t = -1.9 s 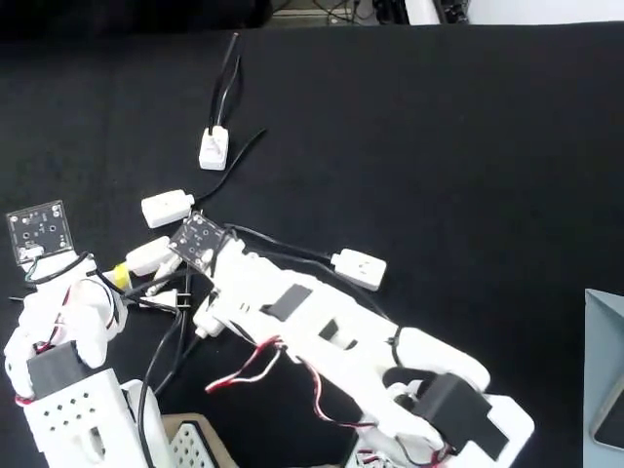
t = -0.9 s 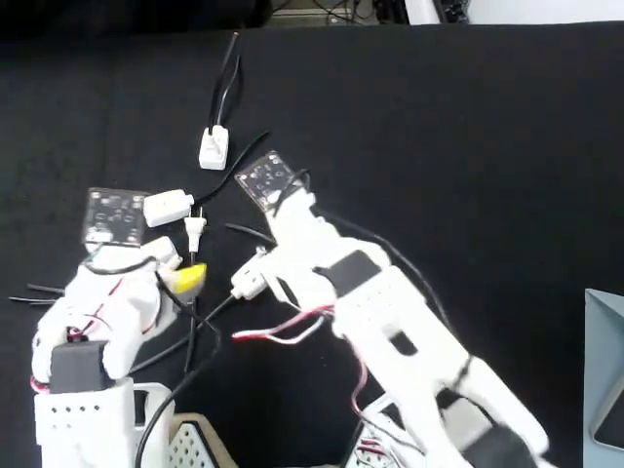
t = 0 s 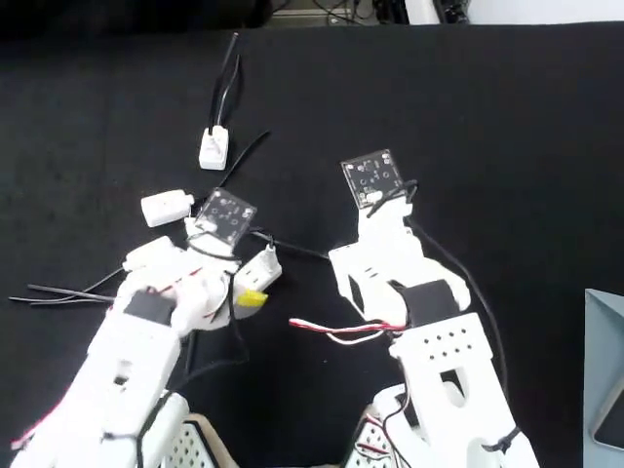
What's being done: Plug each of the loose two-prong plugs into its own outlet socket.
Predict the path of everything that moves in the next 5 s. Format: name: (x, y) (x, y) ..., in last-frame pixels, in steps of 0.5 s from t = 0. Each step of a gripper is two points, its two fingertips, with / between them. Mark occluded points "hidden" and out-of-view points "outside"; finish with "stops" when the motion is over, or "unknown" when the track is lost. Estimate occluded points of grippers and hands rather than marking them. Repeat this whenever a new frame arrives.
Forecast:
white outlet socket with black cord: (257, 273) (258, 265) (261, 261) (260, 244) (261, 177) (269, 166) (277, 154) (283, 145) stops
left gripper: (266, 298)/(209, 276) (263, 286)/(226, 264) (267, 281)/(240, 261) (267, 266)/(241, 246) (269, 203)/(243, 185) (281, 181)/(252, 165) (292, 160)/(262, 146) (300, 141)/(268, 129) (296, 144)/(268, 132) (302, 156)/(270, 141) (304, 157)/(268, 141)
right gripper: (357, 265)/(384, 255) (357, 265)/(384, 255) (369, 262)/(396, 254) (371, 261)/(399, 254) (380, 259)/(408, 254) stops

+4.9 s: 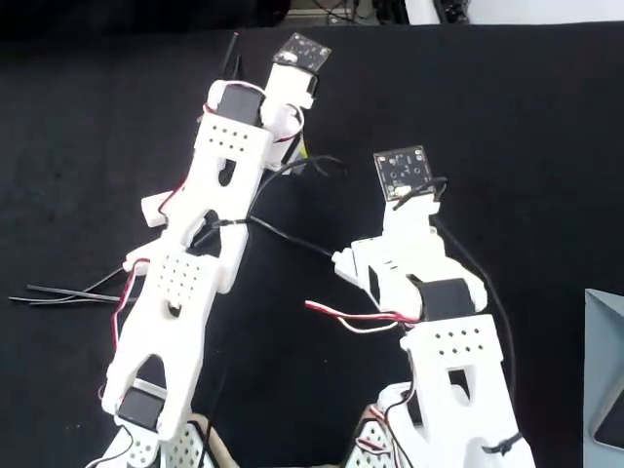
left gripper: (306, 157)/(270, 140) (297, 158)/(257, 144) (281, 261)/(234, 246) (231, 353)/(187, 322) (211, 324)/(171, 303) (194, 293)/(155, 281) (148, 258)/(104, 269) (109, 252)/(67, 280) (95, 259)/(57, 290) stops
right gripper: (380, 259)/(408, 254) (380, 259)/(408, 254) (380, 259)/(408, 254) (379, 261)/(407, 255) (378, 262)/(405, 255) (376, 262)/(404, 255) (315, 274)/(343, 266) (228, 277)/(255, 271) (191, 277)/(216, 274) (190, 279)/(209, 276) (192, 279)/(207, 277)

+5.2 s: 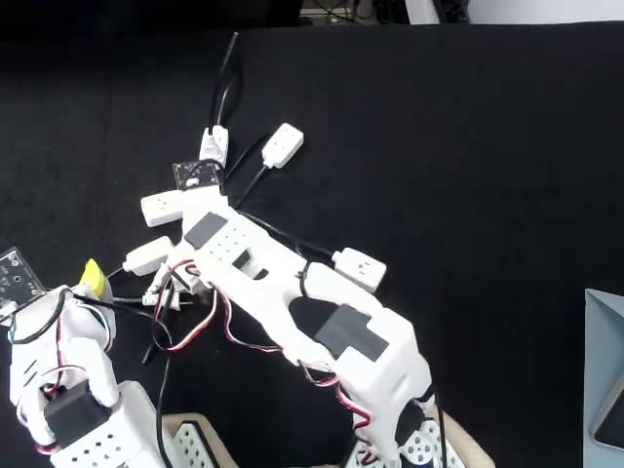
white two-prong plug with black cord: (200, 276) hidden (253, 272) (258, 291) (287, 254) (384, 227) (424, 224) (432, 223) (432, 223) (432, 223) (455, 226)
left gripper: (93, 259)/(55, 292) (114, 253)/(67, 281) (198, 205)/(142, 211) (263, 232)/(208, 218) (207, 213)/(148, 212) (202, 216)/(149, 214) (277, 233)/(227, 212) (292, 235)/(256, 209) (283, 245)/(256, 219) (272, 256)/(253, 232) (342, 273)/(314, 241)
right gripper: (192, 279)/(207, 277) (227, 267)/(242, 261) (250, 285)/(263, 271) (253, 303)/(267, 289) (275, 263)/(291, 253) (370, 232)/(387, 226) (410, 227)/(428, 225) (418, 226)/(436, 225) (418, 226)/(436, 225) (418, 226)/(436, 225) (441, 228)/(458, 229)

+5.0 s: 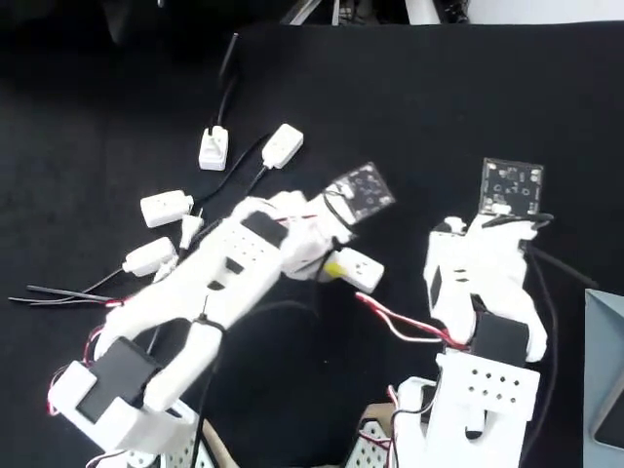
white two-prong plug with black cord: (455, 226) (455, 226) (455, 226) (453, 226) (451, 225) (449, 224) (449, 224) (449, 224) (446, 224) (444, 224) (431, 226)
white outlet socket with black cord: (358, 269) (359, 270) hidden hidden hidden (255, 267) (251, 259) (242, 254) (243, 264) (247, 278) (250, 290)
left gripper: (342, 273)/(314, 241) (354, 285)/(337, 248) (341, 277)/(330, 252) (317, 286)/(294, 259) (293, 295)/(259, 266) (269, 304)/(224, 274) (250, 272)/(216, 254) (254, 254)/(215, 238) (260, 267)/(220, 248) (265, 287)/(227, 265) (259, 298)/(217, 274)
right gripper: (441, 228)/(458, 229) (441, 228)/(458, 229) (441, 228)/(458, 229) (439, 228)/(456, 229) (437, 227)/(454, 228) (435, 227)/(452, 228) (435, 227)/(452, 228) (435, 227)/(452, 228) (433, 227)/(450, 228) (430, 227)/(448, 227) (417, 230)/(435, 228)

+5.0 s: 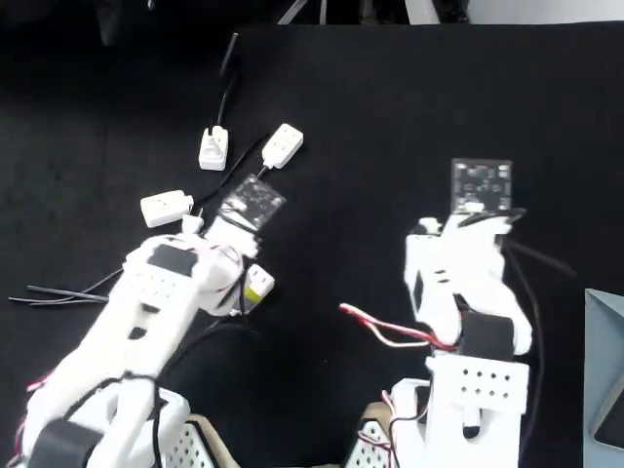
white two-prong plug with black cord: (431, 226) (332, 242) (278, 265) hidden hidden hidden (259, 270) (260, 271) (261, 272) (261, 268) hidden
white outlet socket with black cord: (250, 290) (249, 290) (247, 290) (247, 290) (248, 292) (249, 292) (251, 291) (253, 291) (254, 291) (251, 287) (198, 205)
left gripper: (259, 298)/(217, 274) (207, 271)/(158, 262) (177, 265)/(129, 265) (167, 263)/(119, 272) (168, 263)/(121, 272) (171, 264)/(123, 271) (183, 270)/(135, 272) (229, 297)/(180, 284) (268, 319)/(220, 294) (261, 306)/(233, 288) (212, 227)/(182, 217)
right gripper: (417, 230)/(435, 228) (320, 252)/(336, 242) (267, 278)/(280, 265) (252, 282)/(263, 269) (252, 282)/(265, 269) (254, 280)/(271, 264) (268, 276)/(289, 258) (329, 265)/(353, 253) (377, 256)/(404, 250) stops

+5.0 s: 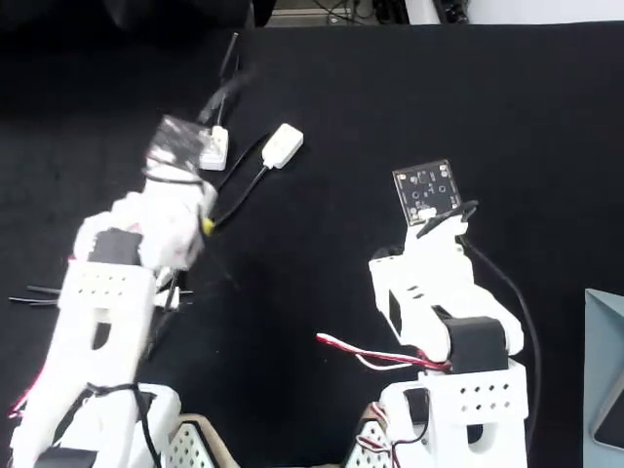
white outlet socket with black cord: (283, 145) (283, 145) (283, 145) (283, 145) (283, 145) (283, 145) (283, 145) (275, 157) (279, 176) (272, 197) (253, 257)
white two-prong plug with black cord: hidden (168, 131) (168, 112) (169, 114) hidden hidden (169, 116) stops
white outlet socket with black cord: (198, 205) (162, 149) (160, 131) (165, 137) stops
left gripper: (212, 227)/(182, 217) (176, 168)/(148, 161) (173, 141)/(144, 134) (171, 141)/(139, 132) (198, 129)/(145, 122) (239, 155)/(188, 142) (283, 190)/(240, 171) (276, 190)/(246, 174) (279, 201)/(256, 187) (271, 222)/(248, 210) (243, 292)/(218, 278)

